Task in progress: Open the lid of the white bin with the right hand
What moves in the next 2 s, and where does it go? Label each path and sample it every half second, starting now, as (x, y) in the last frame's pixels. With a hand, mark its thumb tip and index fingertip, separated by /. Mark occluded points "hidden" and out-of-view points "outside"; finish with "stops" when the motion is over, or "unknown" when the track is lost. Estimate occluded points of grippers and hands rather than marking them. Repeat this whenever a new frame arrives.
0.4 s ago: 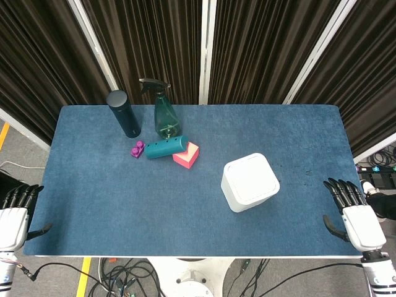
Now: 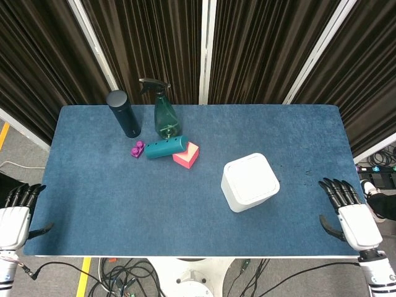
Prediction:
left robot hand: (53, 224)/(45, 186) (49, 226)/(40, 188) (48, 227)/(40, 189) (48, 226)/(36, 188) (50, 225)/(40, 188)
right robot hand: (321, 216)/(319, 182) (284, 212)/(270, 187) (271, 209)/(259, 192) (284, 203)/(274, 174) (321, 220)/(320, 185)

